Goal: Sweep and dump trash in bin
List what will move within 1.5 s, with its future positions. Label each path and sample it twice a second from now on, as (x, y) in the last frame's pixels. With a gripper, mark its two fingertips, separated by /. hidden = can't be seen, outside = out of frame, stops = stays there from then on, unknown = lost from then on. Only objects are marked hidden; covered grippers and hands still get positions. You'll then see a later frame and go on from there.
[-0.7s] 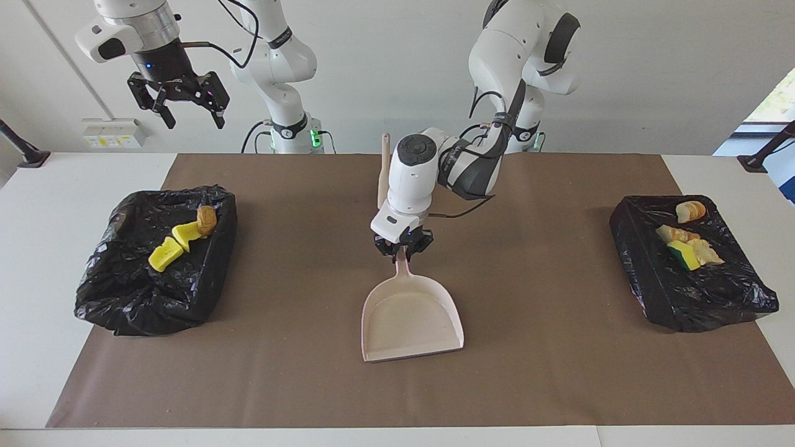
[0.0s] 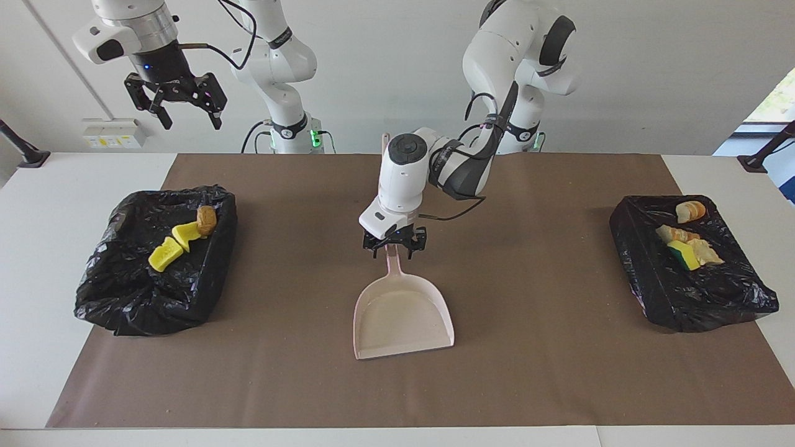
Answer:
robot's left gripper: (377, 257)/(407, 257) (399, 246)/(436, 248) (512, 204)/(557, 209) (581, 171)/(629, 176)

